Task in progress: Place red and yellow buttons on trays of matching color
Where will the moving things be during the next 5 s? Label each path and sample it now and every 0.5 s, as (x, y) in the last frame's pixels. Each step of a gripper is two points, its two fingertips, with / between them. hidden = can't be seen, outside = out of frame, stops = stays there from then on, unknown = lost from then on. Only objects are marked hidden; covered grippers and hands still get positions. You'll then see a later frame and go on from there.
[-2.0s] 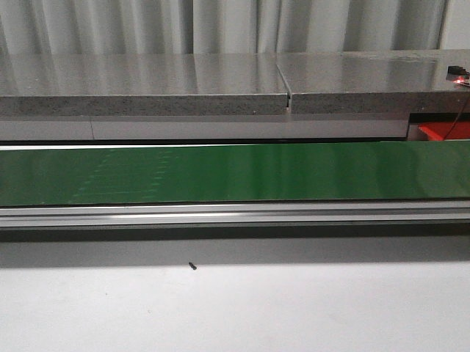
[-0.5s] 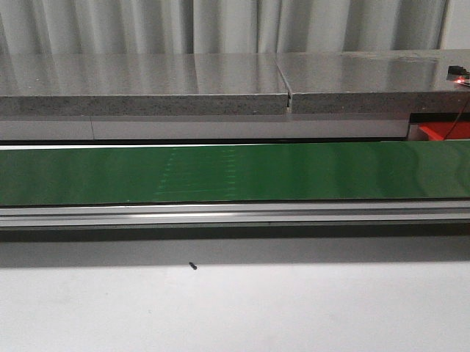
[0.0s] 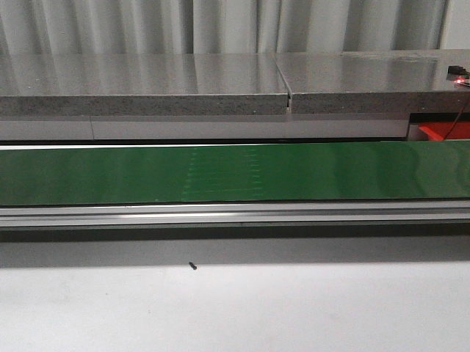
yellow push button: hidden hidden hidden hidden hidden (4, 157) (17, 153) (38, 151) (62, 151) (85, 150) (110, 150)

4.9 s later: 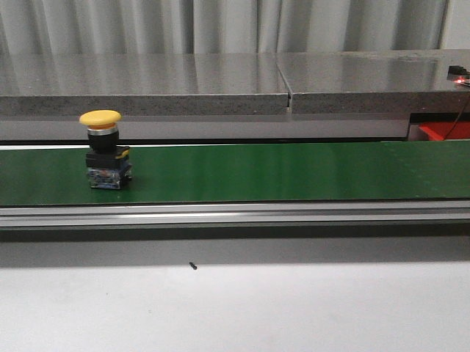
yellow push button: (105, 150) (129, 149) (153, 149) (178, 148) (200, 148) (222, 148) (245, 147) (267, 146) (289, 144) (302, 144) hidden
yellow push button: hidden hidden hidden hidden hidden (4, 155) (18, 151) (41, 150) (63, 149) (87, 149) (111, 149)
robot's right gripper: outside outside outside outside outside outside outside (327, 60)/(375, 60) (289, 133)/(326, 128) (295, 105)/(317, 104) (459, 26)/outside

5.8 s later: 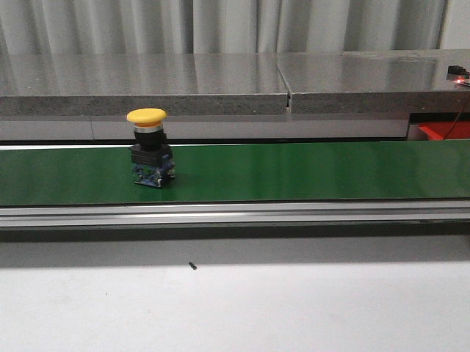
yellow push button: (151, 148) (170, 148) (189, 147) (210, 147) (231, 147) (252, 146) (275, 146) (289, 145) hidden hidden hidden
robot's right gripper: outside outside outside outside (396, 72)/(442, 68) (338, 107)/(375, 96) (292, 133)/(328, 125) (279, 128)/(300, 125) (340, 104)/(363, 102) outside outside

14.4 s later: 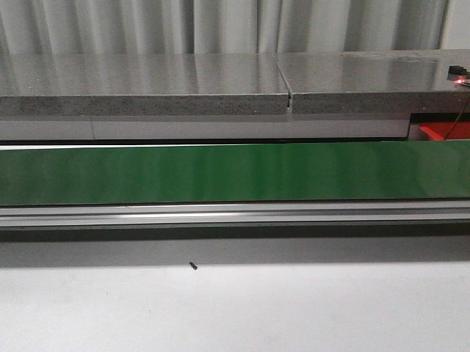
yellow push button: hidden hidden hidden hidden hidden (9, 154) (22, 154) (45, 153) (69, 152) (93, 152) (107, 152)

